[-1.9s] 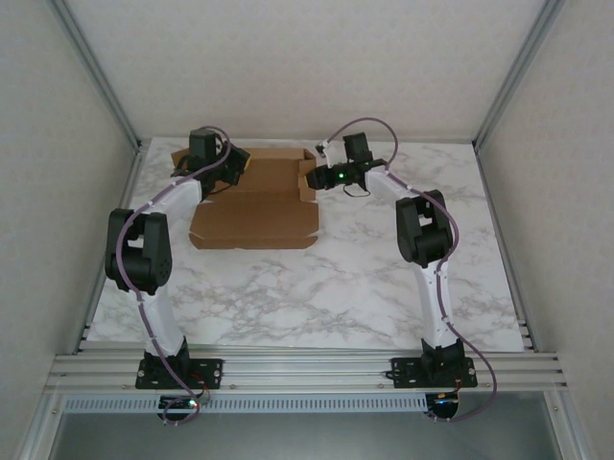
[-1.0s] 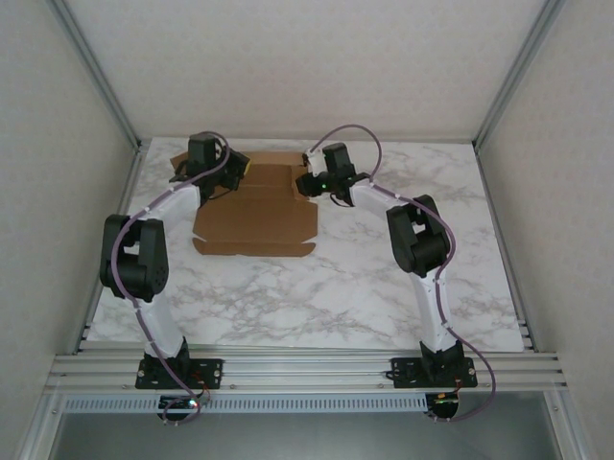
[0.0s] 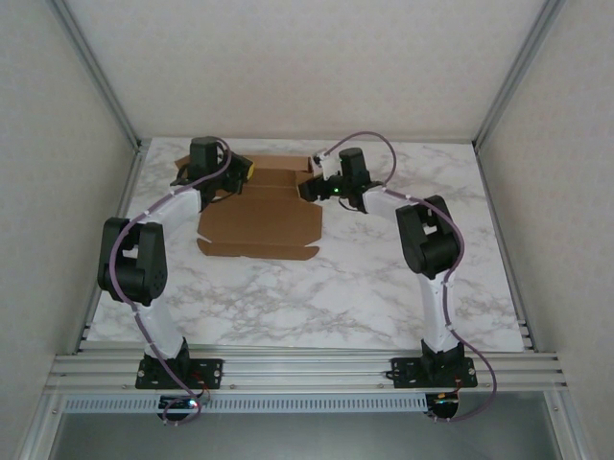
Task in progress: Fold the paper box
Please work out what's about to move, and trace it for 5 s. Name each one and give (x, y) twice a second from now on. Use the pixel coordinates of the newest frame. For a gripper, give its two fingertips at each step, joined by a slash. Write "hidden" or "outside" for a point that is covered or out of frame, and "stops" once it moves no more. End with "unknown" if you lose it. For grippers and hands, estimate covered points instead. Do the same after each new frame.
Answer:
robot's left gripper: (253, 167)/(253, 167) (255, 167)/(255, 167) (257, 161)/(257, 161) (257, 158)/(257, 158) (256, 158)/(256, 158) (257, 160)/(257, 159) (264, 188)/(264, 188) (259, 198)/(259, 198) (259, 202)/(259, 201) (259, 196)/(259, 196) (237, 187)/(240, 178)
robot's right gripper: (298, 187)/(312, 180) (305, 191)/(317, 180) (304, 186)/(314, 178) (303, 176)/(312, 171) (308, 168)/(310, 167) (311, 167)/(313, 166) (313, 174)/(315, 174) (317, 181)/(319, 181) (298, 195)/(325, 192) (303, 188)/(328, 183) (318, 172)/(340, 177)

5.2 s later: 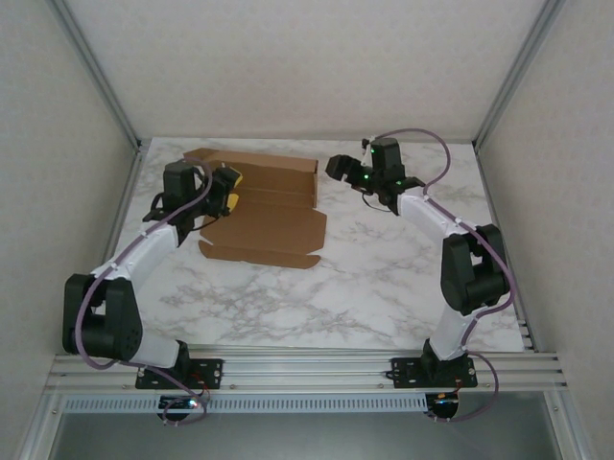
brown cardboard box: (259, 208) (259, 208) (259, 208) (259, 208) (260, 208) (267, 216) stops
robot's left gripper: (235, 195)/(239, 177) (239, 172)/(241, 154) (241, 172)/(243, 159) (240, 162)/(240, 158) (236, 160)/(236, 160) (242, 173)/(242, 172) (238, 183)/(238, 182) stops
robot's right gripper: (329, 167)/(349, 177) (328, 167)/(347, 178) (332, 165)/(352, 176) (331, 170)/(348, 180) (325, 180)/(343, 187) (322, 197)/(342, 197) (311, 190)/(328, 179) (306, 182)/(317, 175) (305, 173)/(307, 172) (300, 181)/(314, 173) (322, 181)/(341, 172)

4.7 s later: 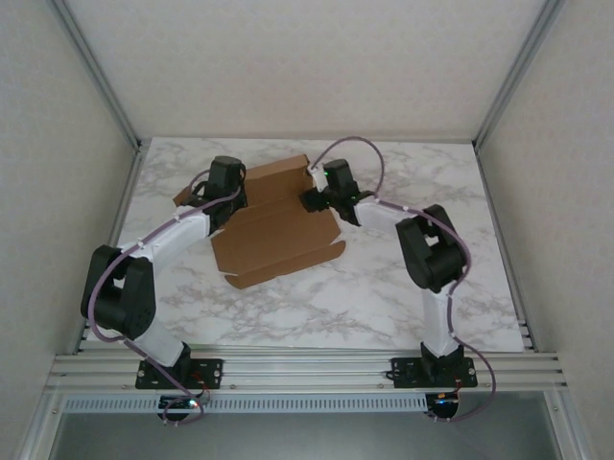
robot's left gripper: (235, 181)/(235, 181) (236, 182)/(236, 182) (237, 185)/(237, 184) (236, 200)/(239, 185) (219, 186)/(231, 171) (198, 209)/(213, 194) (196, 210)/(212, 195) (198, 212)/(213, 199) (190, 202)/(205, 189) (204, 192)/(218, 180) (213, 186)/(220, 179)
robot's right gripper: (305, 195)/(325, 184) (321, 161)/(338, 155) (306, 159)/(322, 158) (306, 168)/(320, 168) stops

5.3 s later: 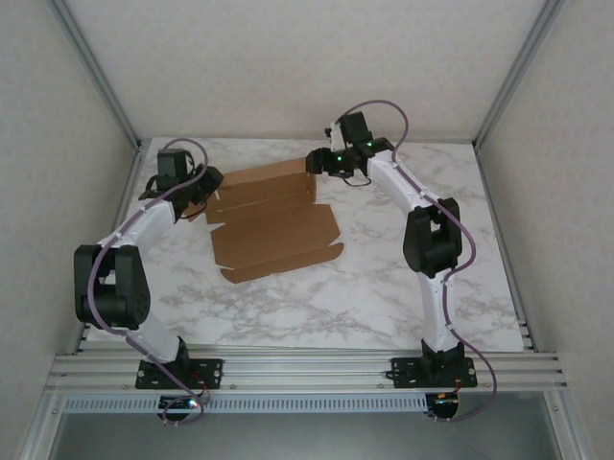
brown cardboard box: (267, 218) (284, 219) (289, 221) stops
robot's left gripper: (217, 180)/(219, 177) (237, 179)/(239, 177) (252, 182)/(254, 179) (252, 182)/(254, 179) (248, 184)/(255, 178) (226, 192)/(232, 187) (225, 215)/(232, 209) (227, 219)/(236, 210) (233, 212)/(242, 205) stops
robot's right gripper: (308, 168)/(326, 171) (332, 175)/(351, 180) (345, 181)/(365, 189) (343, 178)/(358, 184) (341, 173)/(350, 178) (343, 172)/(351, 176) (342, 172)/(350, 175) (340, 171)/(349, 174) stops

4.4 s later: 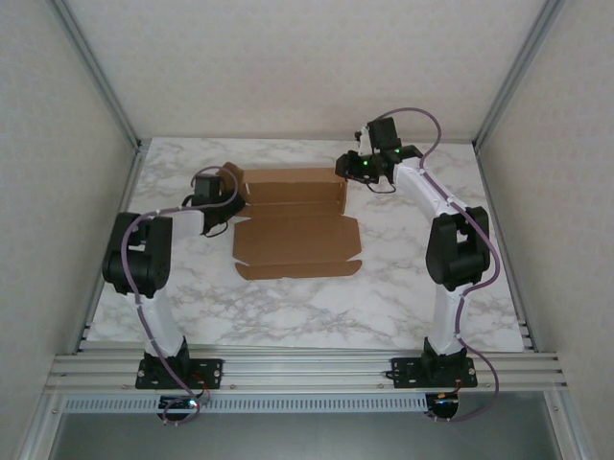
robot's left gripper: (229, 209)/(239, 201) (233, 209)/(243, 202) (242, 203)/(251, 196) (254, 209)/(263, 202) (256, 209)/(264, 203) (245, 202)/(255, 195) (199, 183)/(211, 174) (165, 158)/(175, 146) (179, 156)/(189, 146) (212, 177)/(220, 168) (217, 194)/(223, 186)

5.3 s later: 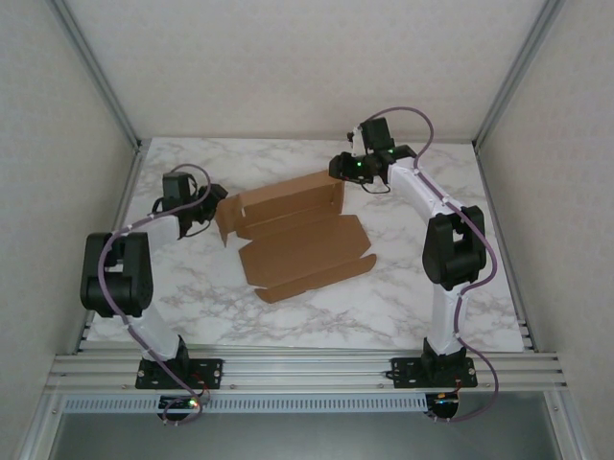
brown cardboard box: (296, 233) (296, 234) (296, 234) (297, 235) (298, 236) (298, 236) (302, 238) (305, 240) stops
robot's left gripper: (219, 202)/(224, 194) (202, 186)/(209, 176) (174, 215)/(188, 206) (192, 224)/(206, 217) (207, 225)/(221, 219) (222, 219)/(236, 216) (230, 218)/(245, 218) (230, 221)/(246, 221) (231, 229)/(247, 230) (226, 235)/(242, 235) (228, 238)/(245, 237)

